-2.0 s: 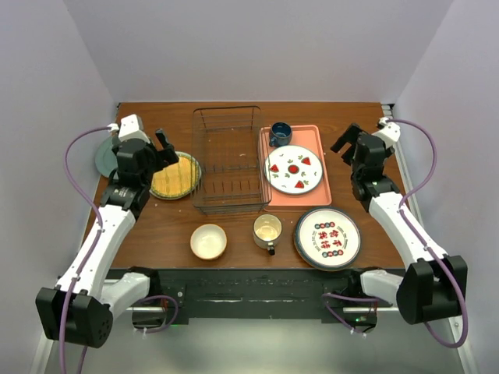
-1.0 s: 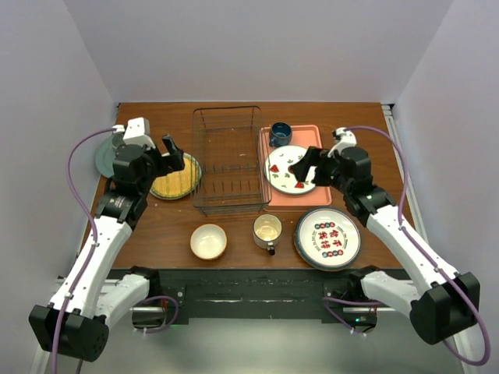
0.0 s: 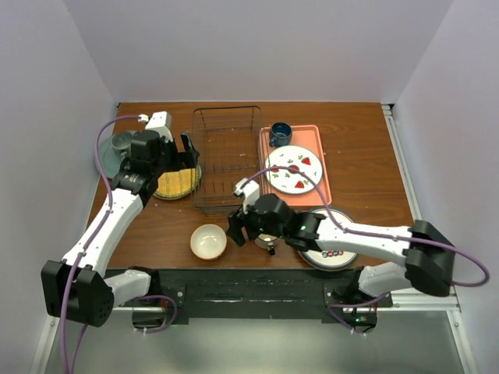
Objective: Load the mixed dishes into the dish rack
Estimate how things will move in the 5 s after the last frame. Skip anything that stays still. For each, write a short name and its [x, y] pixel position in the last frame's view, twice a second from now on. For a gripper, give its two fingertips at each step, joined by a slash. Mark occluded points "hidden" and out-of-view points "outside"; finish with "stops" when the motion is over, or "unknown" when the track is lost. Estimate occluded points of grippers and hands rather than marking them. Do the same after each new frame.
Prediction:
white bowl with dark stripes: [208, 242] [208, 243] [210, 247] [216, 231] [227, 202] [231, 185] [229, 183] [228, 185] [226, 179] [225, 166] hidden
robot's left gripper: [172, 156]/[198, 154] [166, 158]/[193, 154] [161, 160]/[188, 156] [165, 156]/[192, 154] [188, 153]/[211, 158] [213, 171]/[228, 178] [210, 173]/[221, 176] [215, 171]/[221, 173] [216, 172]/[216, 172] [213, 160]/[214, 160] [212, 162]/[212, 162]
robot's right gripper: [227, 232]/[242, 218] [219, 244]/[229, 234] [221, 237]/[222, 237] [227, 215]/[228, 214] [245, 182]/[246, 182] [245, 170]/[246, 170] [246, 173]/[246, 173] [243, 177]/[244, 177] [232, 178]/[252, 169] [217, 175]/[233, 161] [212, 185]/[219, 177]

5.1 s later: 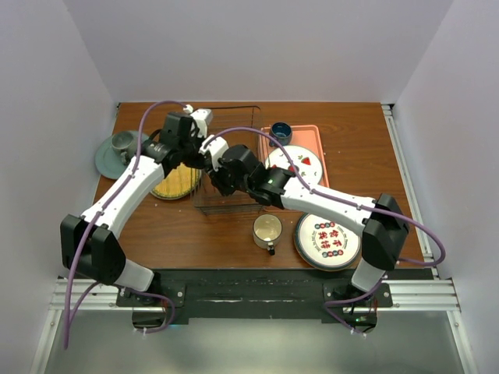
white bowl with dark stripes: hidden hidden [242, 163] [230, 153] [218, 143] [212, 138] stops
robot's left gripper: [212, 162]/[212, 162] [213, 158]/[214, 158] [193, 145]/[218, 146] [169, 148]/[195, 143] [165, 160]/[191, 155] [165, 160]/[191, 155] [165, 160]/[191, 155] [166, 163]/[191, 158] stops
robot's right gripper: [213, 182]/[218, 177] [211, 178]/[212, 177] [222, 172]/[223, 171] [221, 140]/[222, 139] [201, 130]/[202, 130] [199, 128]/[200, 128] [203, 128]/[203, 129] [208, 128]/[209, 129] [213, 126]/[213, 126] stops

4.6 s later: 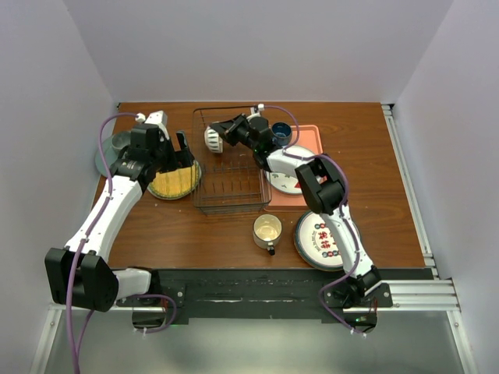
white bowl with dark stripes: [214, 139] [213, 136] [216, 136] [219, 137] [224, 141] [233, 145] [235, 146] [229, 145] [218, 144] stops
robot's right gripper: [211, 126]/[211, 127] [210, 125]/[211, 126] [214, 126]/[217, 131] [223, 123]/[231, 132] [228, 126]/[240, 136] [234, 129]/[250, 138] [236, 132]/[255, 138] [227, 137]/[244, 140] [217, 136]/[232, 140] [217, 130]/[238, 135] [236, 119]/[261, 122]

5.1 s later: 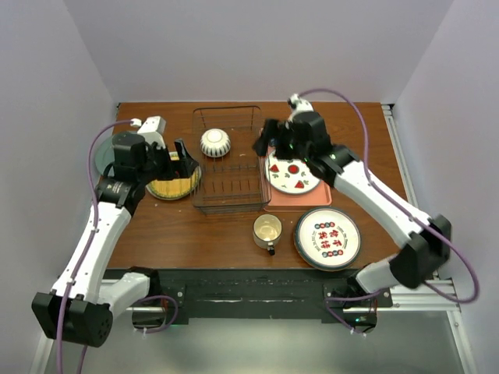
cream mug with black handle: [267, 232] [267, 232] [267, 232] [266, 233] [265, 237] [269, 215] [270, 164] [272, 153] [274, 147] [276, 151] [273, 153]
robot's left gripper: [172, 164]/[198, 163] [209, 201]/[230, 206] [234, 222]/[254, 225] [247, 225]/[263, 228] [255, 229]/[255, 230] [255, 213]/[256, 213] [256, 154]/[256, 154] [262, 143]/[263, 143] [260, 138]/[260, 138] [264, 143]/[265, 143] [262, 145]/[262, 145]
robot's right gripper: [255, 148]/[280, 150] [287, 204]/[310, 204] [289, 214]/[311, 216] [291, 214]/[313, 217] [293, 217]/[316, 220] [296, 203]/[321, 205] [288, 187]/[310, 184] [268, 175]/[282, 169] [279, 173]/[295, 167] [269, 178]/[278, 169] [270, 177]/[271, 170]

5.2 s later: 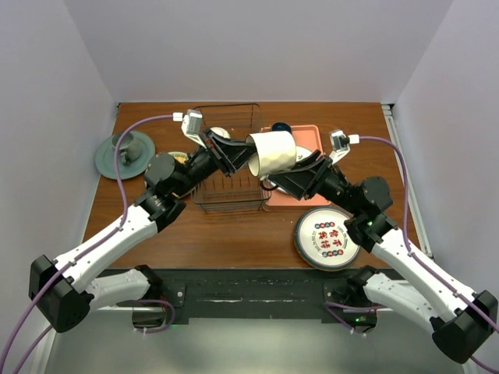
cream mug with black handle: [271, 154] [267, 153] [271, 152] [270, 148] [265, 139] [252, 119] [233, 115] [236, 120] [240, 127] stops
robot's left gripper: [260, 144]/[260, 145] [256, 142]/[256, 143] [259, 142]/[260, 143] [261, 141]/[261, 141] [234, 141]/[251, 147] [184, 175]/[212, 170] [175, 179]/[205, 177] [176, 179]/[206, 177] [181, 181]/[211, 180] stops
robot's right gripper: [270, 175]/[270, 168] [269, 177]/[269, 169] [264, 177]/[264, 171] [261, 175]/[261, 174] [261, 166]/[261, 165] [246, 142]/[248, 142] [232, 133]/[234, 132] [236, 135]/[239, 135] [241, 142]/[244, 142] [243, 142]/[246, 142] [239, 141]/[248, 140]

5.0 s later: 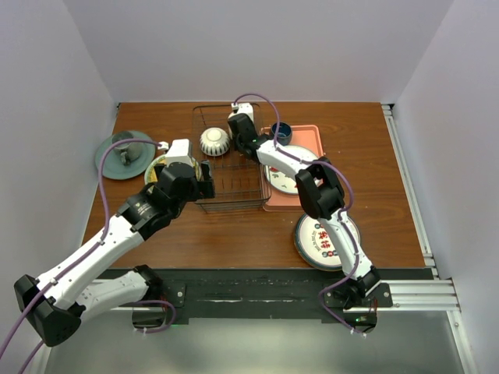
robot's left gripper: [182, 182]/[212, 181] [182, 182]/[211, 180] [170, 183]/[199, 177] [141, 190]/[162, 170] [145, 203]/[162, 183] [155, 203]/[166, 188] [157, 207]/[166, 194] [160, 204]/[165, 197] [158, 203]/[161, 200] [154, 193]/[156, 190] [151, 184]/[152, 182]
robot's right gripper: [240, 141]/[247, 140] [233, 144]/[254, 141] [229, 128]/[255, 126] [248, 153]/[273, 152] [253, 165]/[278, 164] stops

